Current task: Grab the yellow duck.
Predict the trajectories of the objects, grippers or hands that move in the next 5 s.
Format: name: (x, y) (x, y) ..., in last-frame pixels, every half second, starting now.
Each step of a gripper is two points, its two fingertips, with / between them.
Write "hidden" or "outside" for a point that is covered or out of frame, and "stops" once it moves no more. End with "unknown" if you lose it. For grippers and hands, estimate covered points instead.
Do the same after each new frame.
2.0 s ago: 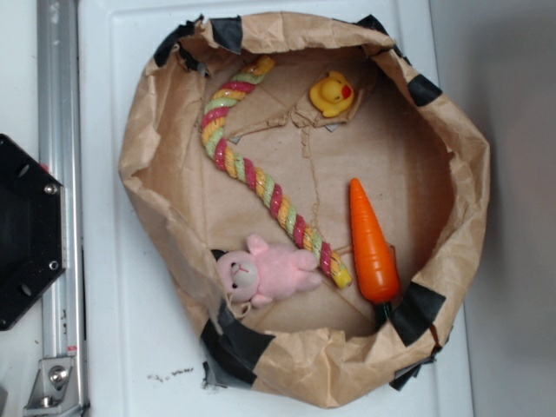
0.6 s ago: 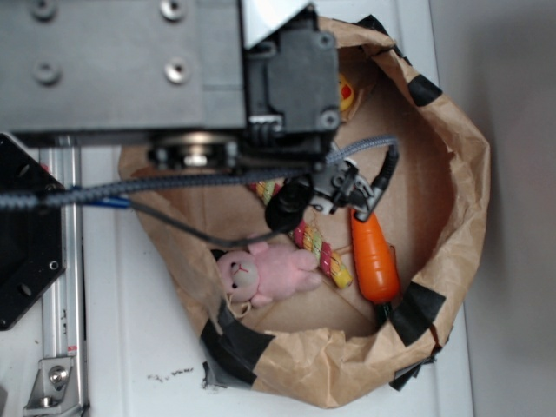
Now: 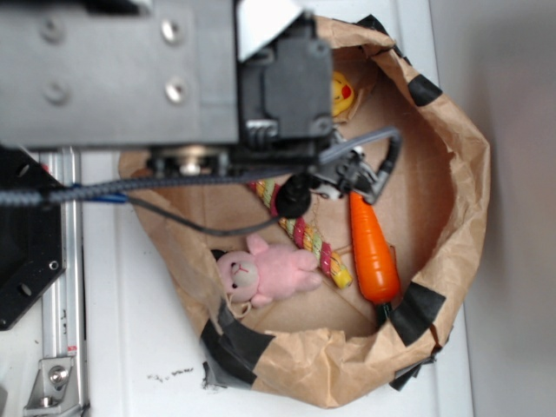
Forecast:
black robot gripper: (283, 87)/(285, 152) (307, 77)/(308, 137) (318, 74)/(320, 129) (324, 68)/(323, 122) (323, 66)/(319, 119) (327, 61)/(324, 113) (329, 62)/(323, 113) (334, 64)/(320, 114) (338, 66)/(318, 115) (337, 61)/(320, 110) (325, 55)/(314, 105)

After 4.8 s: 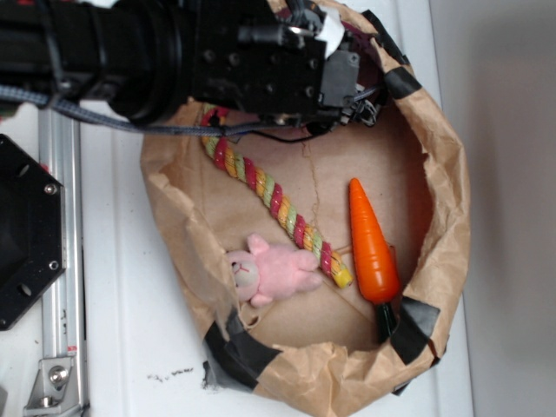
yellow rubber duck: hidden hidden hidden hidden (319, 54) (320, 54) hidden hidden hidden hidden (278, 84)
black robot gripper: (328, 56)/(317, 107) (320, 52)/(308, 101) (312, 47)/(300, 96) (313, 45)/(295, 92) (319, 45)/(294, 90) (322, 43)/(297, 88) (324, 38)/(301, 83) (325, 42)/(304, 82) (322, 46)/(306, 79) (316, 51)/(304, 78) (298, 57)/(293, 84)

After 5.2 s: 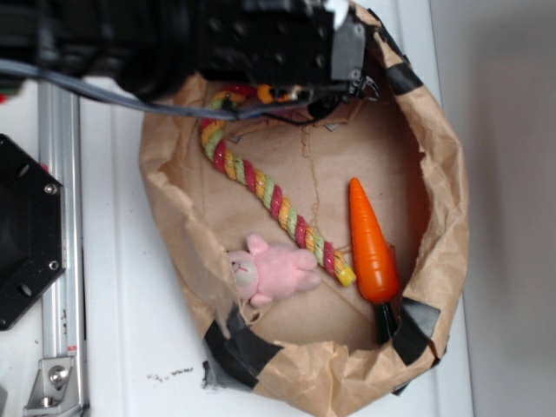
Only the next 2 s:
yellow rubber duck: (278, 84) (270, 107) (267, 120) (257, 131) (258, 143)
black robot gripper: (290, 59)/(288, 87) (281, 77)/(280, 106) (277, 89)/(277, 119) (268, 99)/(268, 131) (268, 109)/(269, 142)

